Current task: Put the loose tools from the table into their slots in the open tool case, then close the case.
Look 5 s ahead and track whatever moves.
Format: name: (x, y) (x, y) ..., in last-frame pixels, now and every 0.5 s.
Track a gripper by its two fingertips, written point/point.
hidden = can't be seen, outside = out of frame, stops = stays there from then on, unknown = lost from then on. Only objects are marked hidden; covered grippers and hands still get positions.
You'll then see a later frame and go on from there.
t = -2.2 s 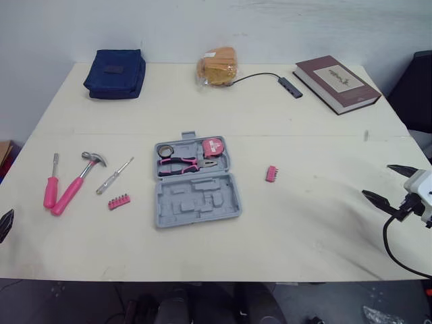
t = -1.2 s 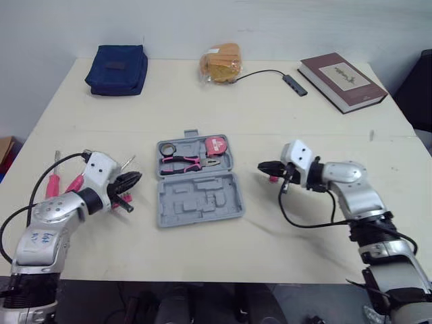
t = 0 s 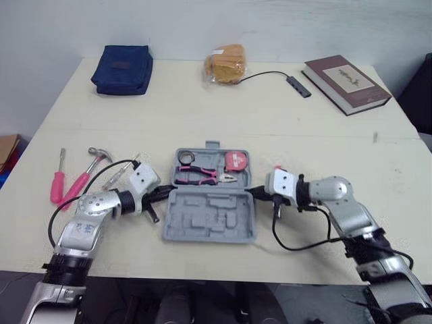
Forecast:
grey plastic tool case: (211, 195) (216, 209) (218, 215) stops
clear tester screwdriver: (120, 173) (119, 174) (119, 174) (119, 174) (117, 175) (117, 175) (117, 175) (116, 175) (118, 174) (132, 169) (177, 170)
left gripper: (175, 186)/(175, 189) (180, 197)/(180, 200) (169, 209)/(170, 212) outside outside (0, 189)/(20, 201) (47, 177)/(70, 189) (96, 167)/(121, 178) (110, 173)/(129, 182) (131, 172)/(133, 176) (170, 171)/(172, 176)
right gripper: (247, 190)/(246, 192) (253, 204)/(253, 206) (275, 204)/(274, 210) (344, 195)/(332, 210) (417, 192)/(392, 216) (362, 171)/(340, 197) (318, 166)/(302, 198) (286, 168)/(275, 205) (281, 167)/(270, 206) (287, 168)/(274, 206) (296, 174)/(284, 211)

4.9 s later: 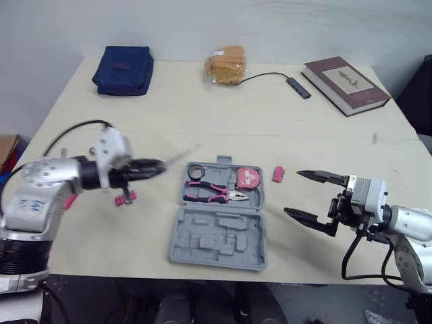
clear tester screwdriver: (170, 161) (206, 205) (213, 214) (215, 213) (211, 211) stops
left gripper: (164, 163)/(166, 168) (196, 203)/(198, 209) (203, 211)/(203, 217) (210, 204)/(212, 229) (203, 204)/(201, 230) (208, 200)/(207, 222) (203, 193)/(203, 200) (210, 202)/(210, 207) (217, 209)/(217, 212) (217, 207)/(216, 211) (196, 195)/(195, 201)
right gripper: (296, 172)/(283, 209) (296, 183)/(284, 220) (295, 188)/(283, 224) (296, 188)/(283, 225) stops

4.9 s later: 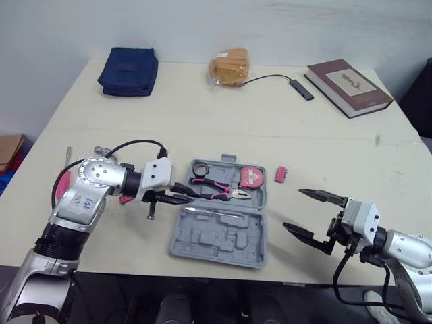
clear tester screwdriver: (211, 213) (211, 213) (211, 213) (213, 210) (215, 207) (217, 205) (217, 212) stops
left gripper: (196, 194)/(194, 200) (197, 200)/(196, 205) (199, 205)/(197, 210) (201, 204)/(199, 210) (202, 202)/(202, 209) (204, 200)/(204, 208) (205, 207)/(205, 215) (210, 198)/(207, 213) (220, 205)/(219, 212) (224, 209)/(223, 212) (223, 211)/(222, 214)

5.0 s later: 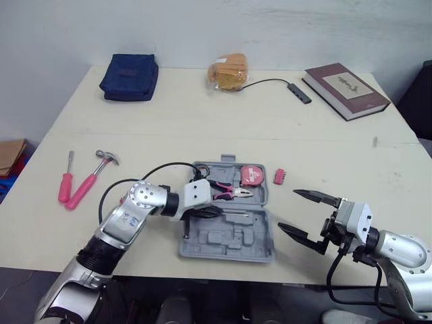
pink-handled claw hammer: (91, 179) (88, 180) (86, 180) (81, 184) (79, 184) (82, 184) (85, 184) (99, 188) (159, 204) (219, 221) (227, 224)
pink screwdriver bit holder: (130, 198) (127, 200) (126, 200) (121, 203) (120, 203) (121, 203) (122, 202) (123, 202) hidden hidden hidden
left gripper: (223, 211)/(222, 214) (173, 179)/(178, 202) (20, 196)/(53, 210) (15, 193)/(49, 203) (43, 186)/(73, 191) (67, 183)/(91, 187) (75, 185)/(91, 189) (93, 189)/(103, 194) (151, 201)/(158, 210) (210, 213)/(212, 226) (220, 215)/(222, 230)
right gripper: (293, 190)/(277, 224) (335, 189)/(317, 221) (414, 199)/(381, 222) (397, 202)/(368, 224) (354, 185)/(329, 213) (318, 176)/(298, 210) (298, 179)/(284, 218) (285, 182)/(274, 225) (294, 186)/(281, 226) (304, 190)/(289, 228) (305, 187)/(288, 224)

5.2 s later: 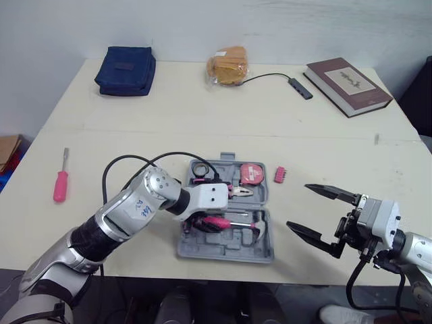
pink screwdriver bit holder: hidden hidden (128, 197) (130, 199) (131, 200) (129, 200) (127, 201) (120, 205) (120, 205) (121, 203) (125, 203)
left gripper: (219, 215)/(221, 231) (245, 208)/(240, 230) (235, 221)/(234, 225) (234, 224)/(233, 227) (235, 220)/(233, 223) (153, 200)/(165, 208) (43, 180)/(76, 192) outside (53, 191)/(70, 211) (106, 191)/(119, 216) (123, 196)/(130, 214)
right gripper: (304, 185)/(286, 222) (305, 181)/(288, 218) (310, 184)/(292, 219) (313, 186)/(295, 221) (325, 188)/(305, 223) (375, 192)/(355, 222) (431, 196)/(412, 219) outside (379, 197)/(352, 225) (322, 183)/(304, 217) (311, 181)/(296, 217)

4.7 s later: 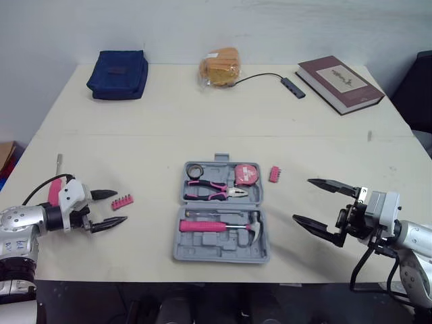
pink screwdriver bit holder: (122, 202) (127, 204) (151, 201) (185, 231) (187, 238) (188, 237) stops
left gripper: (118, 192)/(128, 217) (126, 198)/(132, 212) (152, 196)/(156, 207) (187, 223)/(188, 237) (188, 230)/(189, 244) (189, 229)/(190, 242) (189, 227)/(191, 249) (190, 215)/(191, 236) (193, 223)/(193, 233) (160, 225)/(165, 228) (72, 219)/(95, 220)
right gripper: (307, 180)/(292, 216) (313, 182)/(298, 217) (315, 186)/(300, 221) (301, 198)/(289, 235) (294, 203)/(283, 240) (296, 202)/(284, 238) (296, 206)/(283, 242) (296, 209)/(284, 245) (299, 208)/(287, 244) (325, 209)/(311, 243) (384, 215)/(368, 243)

